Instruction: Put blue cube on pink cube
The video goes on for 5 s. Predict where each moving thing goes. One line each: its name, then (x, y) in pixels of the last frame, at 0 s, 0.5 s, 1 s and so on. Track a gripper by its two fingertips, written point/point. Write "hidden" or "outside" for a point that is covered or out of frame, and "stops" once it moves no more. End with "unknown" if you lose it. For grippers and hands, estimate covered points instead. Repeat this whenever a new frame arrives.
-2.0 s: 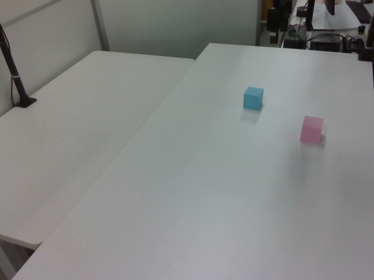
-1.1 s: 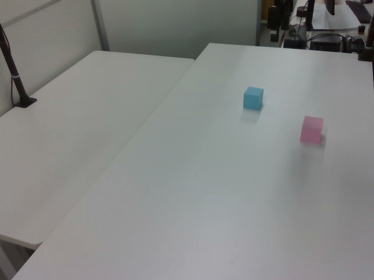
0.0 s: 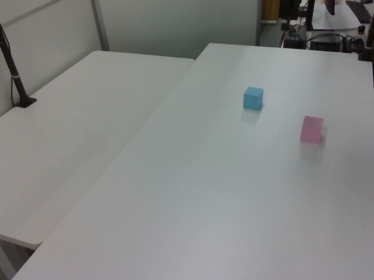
blue cube: (253, 98) (253, 98) (253, 98) (253, 98) (253, 98) (253, 98) (253, 99) (251, 96) (258, 56) (268, 43) (299, 51)
gripper: (293, 21)/(285, 31) (288, 20)/(280, 30) (281, 30)/(273, 40) (267, 62)/(258, 73) (261, 84)/(251, 95) (262, 88)/(253, 99) (257, 96)/(249, 106) (255, 97)/(249, 104) (260, 56)/(254, 63) (267, 41)/(260, 47) (300, 50)/(295, 56)

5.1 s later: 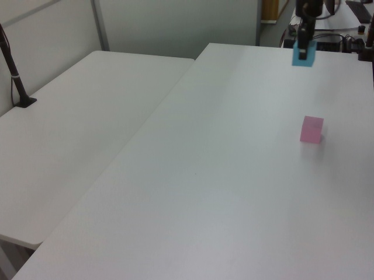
blue cube: (304, 53) (317, 75) (314, 95) (313, 107) (314, 106) (314, 110) (314, 111) (315, 112) stops
gripper: (305, 53)/(302, 60) (317, 75)/(318, 83) (314, 94)/(314, 103) (313, 106)/(312, 115) (315, 104)/(312, 113) (316, 108)/(313, 117) (316, 108)/(313, 118) (316, 110)/(313, 119) (318, 105)/(313, 120) (318, 69)/(312, 84) (304, 41)/(297, 54)

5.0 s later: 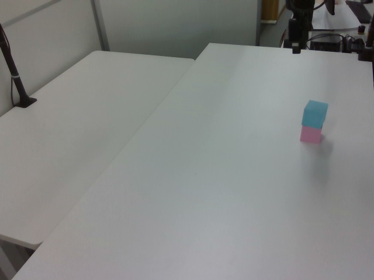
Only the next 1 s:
gripper: (304, 41)/(297, 54) (286, 37)/(279, 50) (280, 36)/(271, 49)

